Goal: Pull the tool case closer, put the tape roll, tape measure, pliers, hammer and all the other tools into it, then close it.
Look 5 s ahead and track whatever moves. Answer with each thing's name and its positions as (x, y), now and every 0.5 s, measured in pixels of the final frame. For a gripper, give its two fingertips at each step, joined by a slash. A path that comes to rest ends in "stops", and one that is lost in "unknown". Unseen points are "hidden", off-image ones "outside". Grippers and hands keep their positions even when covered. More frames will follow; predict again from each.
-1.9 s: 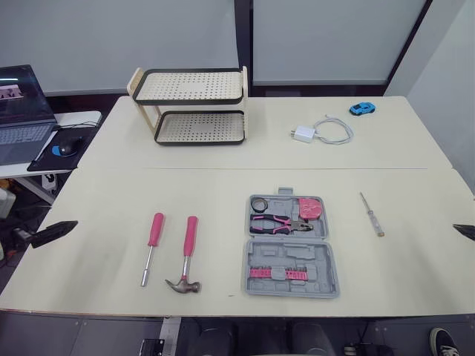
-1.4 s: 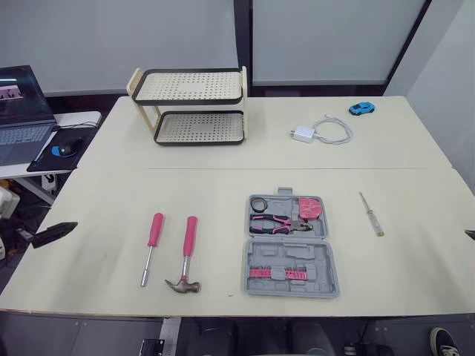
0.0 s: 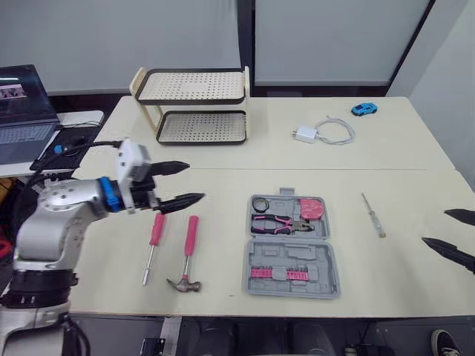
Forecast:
clear tester screwdriver: (374, 217) (374, 217) (374, 217) (374, 217) (374, 219) (372, 228) (370, 237) (368, 247) (366, 258) (364, 264) (364, 264)
left gripper: (206, 194)/(190, 165) (245, 213)/(239, 174) (278, 228)/(278, 181) (283, 229)/(281, 182) (286, 231)/(283, 185) (286, 239)/(282, 194) (285, 248)/(281, 204) (285, 256)/(282, 211) (286, 264)/(283, 217) (286, 271)/(284, 223) (287, 275)/(285, 227)
right gripper: (422, 237)/(444, 211) (409, 232)/(434, 211) (395, 226)/(422, 212) (378, 223)/(404, 213) (364, 222)/(388, 216) (365, 231)/(382, 226) (366, 240)/(376, 237) (362, 247)/(375, 244) (355, 252)/(378, 248) (351, 254)/(380, 252) (351, 255)/(380, 257)

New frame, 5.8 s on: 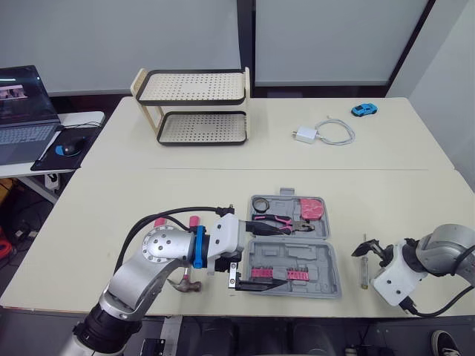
clear tester screwdriver: (364, 264) (366, 264) (374, 265) (379, 267) (376, 267) (381, 265) stops
left gripper: (288, 282)/(285, 233) (289, 282)/(286, 232) (289, 282)/(287, 233) (291, 281)/(288, 233) (292, 278)/(289, 231) (293, 278)/(289, 231) (294, 278)/(291, 229) (296, 277)/(292, 227) stops
right gripper: (352, 255)/(380, 263) (359, 264)/(376, 267) (365, 269)/(373, 272) (369, 268)/(375, 271) (367, 263)/(373, 260) (375, 261)/(381, 258) (371, 262)/(383, 255) (365, 264)/(387, 251) (370, 267)/(393, 251) (378, 270)/(401, 251) (386, 274)/(408, 252)

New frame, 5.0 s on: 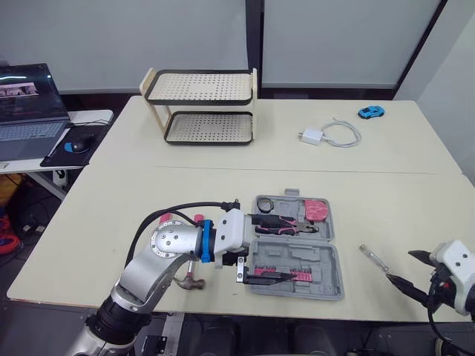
clear tester screwdriver: (379, 263) (379, 263) (379, 263) (381, 263) (347, 241) (296, 244) (292, 248) (289, 247) (286, 247) (283, 247) (281, 246)
left gripper: (297, 276)/(293, 223) (298, 278)/(295, 225) (298, 280)/(295, 226) (296, 282)/(293, 229) (252, 271)/(246, 227) (237, 266)/(232, 224) (231, 268)/(228, 226) stops
right gripper: (386, 274)/(408, 252) (372, 277)/(393, 258) (373, 272)/(386, 262) (379, 266)/(384, 262) (348, 246)/(351, 240) (297, 248)/(298, 242) (293, 251)/(294, 245) (290, 251)/(291, 245) (286, 251)/(287, 244) (281, 250)/(281, 244) (278, 249)/(278, 243)

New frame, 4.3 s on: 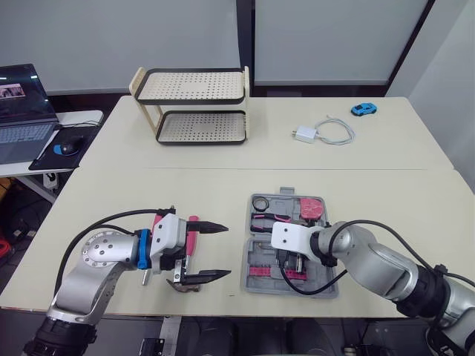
left gripper: (232, 271)/(229, 229) (231, 272)/(228, 230) (230, 274)/(227, 232) (230, 274)/(227, 232) (230, 274)/(228, 232) (231, 274)/(228, 233) (231, 275)/(228, 233) (231, 275)/(228, 233) (212, 256)/(207, 217) (136, 228)/(116, 207) (105, 231)/(76, 219)
right gripper: (282, 250)/(283, 244) (279, 249)/(280, 243) (278, 249)/(278, 243) (278, 250)/(279, 241) (280, 248)/(281, 238) (280, 249)/(281, 242) (280, 250)/(282, 244) (281, 249)/(283, 243) (302, 238)/(304, 230) (365, 241)/(381, 219) (395, 248)/(419, 227)

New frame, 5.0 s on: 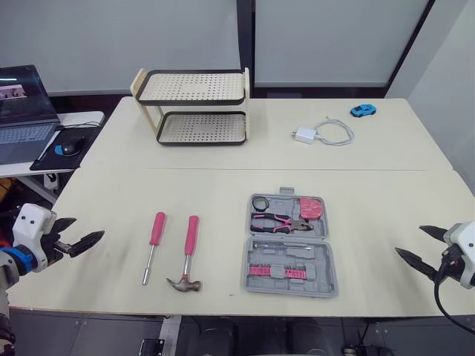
left gripper: (105, 231)/(76, 219) (102, 222)/(70, 213) (111, 222)/(82, 208) (119, 222)/(93, 203) (161, 228)/(152, 197) (165, 256)/(177, 220) (166, 269)/(190, 237) (167, 270)/(198, 245) (167, 269)/(203, 253) (168, 268)/(209, 260) (187, 265)/(194, 263)
right gripper: (395, 248)/(419, 227) (355, 230)/(376, 203) (322, 249)/(333, 213) (289, 269)/(291, 222) (281, 275)/(281, 226) (279, 278)/(279, 228) (278, 281)/(277, 231) (276, 284)/(276, 234) (275, 287)/(274, 237) (273, 291)/(273, 239) (272, 291)/(272, 239)

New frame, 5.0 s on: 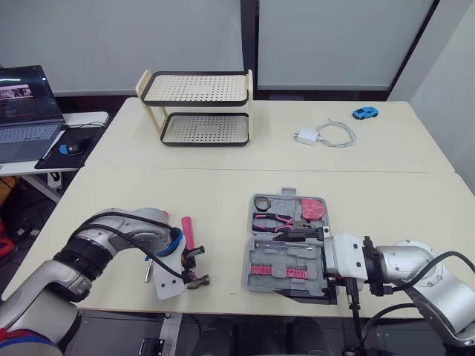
pink-handled claw hammer: (191, 255) (197, 251) (189, 242) (195, 244) (195, 255) stops
left gripper: (187, 265)/(194, 263) (194, 261)/(201, 260) (193, 248)/(196, 243) (207, 241)/(205, 235) (207, 242)/(202, 238) (205, 240)/(200, 237) (210, 240)/(196, 234) (206, 238)/(184, 227) (189, 245)/(159, 231) (162, 294)/(130, 277) (195, 255)/(166, 237)
right gripper: (272, 291)/(272, 239) (272, 291)/(272, 240) (270, 290)/(270, 239) (268, 290)/(269, 238) (268, 290)/(269, 238) (267, 287)/(269, 237) (264, 282)/(267, 232) (263, 278)/(266, 230) (262, 273)/(265, 225) (262, 265)/(263, 217) (264, 267)/(266, 220)

